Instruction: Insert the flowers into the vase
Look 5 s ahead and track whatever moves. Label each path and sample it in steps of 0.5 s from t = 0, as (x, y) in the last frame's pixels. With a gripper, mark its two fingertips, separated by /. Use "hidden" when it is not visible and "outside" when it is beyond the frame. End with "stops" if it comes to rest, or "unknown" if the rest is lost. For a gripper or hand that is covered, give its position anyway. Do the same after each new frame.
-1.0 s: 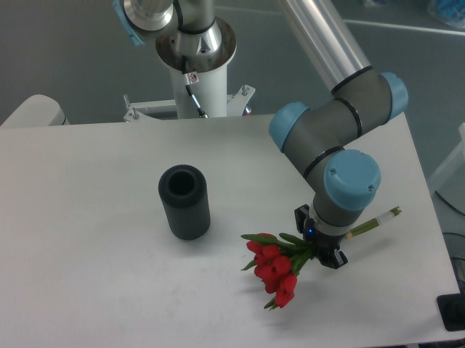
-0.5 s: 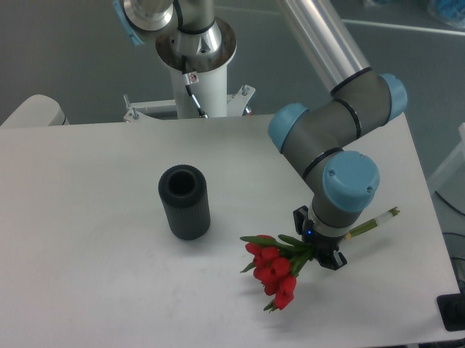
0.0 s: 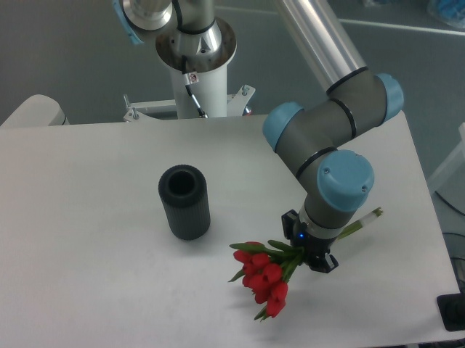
red tulip bouquet: (278, 270) (238, 283) (211, 275) (220, 226) (234, 163) (222, 130) (212, 127) (206, 132) (195, 138) (187, 144) (183, 149)
gripper: (300, 257)/(300, 257) (266, 268)/(266, 268) (212, 274)/(212, 274) (216, 236)/(216, 236) (218, 188)/(218, 188) (202, 154)/(202, 154) (191, 153)/(191, 153) (192, 158)/(192, 158) (183, 165)/(182, 163) (180, 173)/(176, 169) (180, 177)/(172, 168)

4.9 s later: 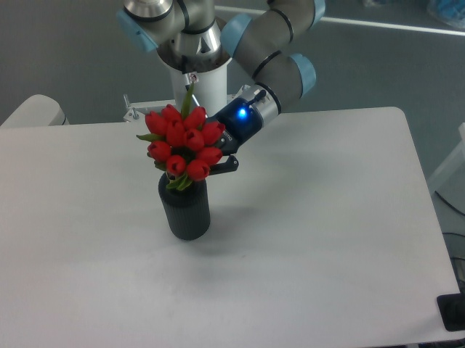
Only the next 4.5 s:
red tulip bouquet: (183, 148) (179, 159) (176, 168) stops
gripper: (180, 177)/(172, 168) (183, 186)/(172, 174) (199, 194)/(169, 160) (203, 193)/(172, 160) (238, 190)/(206, 162) (288, 197)/(252, 170) (323, 219)/(288, 192) (337, 237)/(307, 207) (339, 260)/(314, 226) (334, 266)/(311, 231)

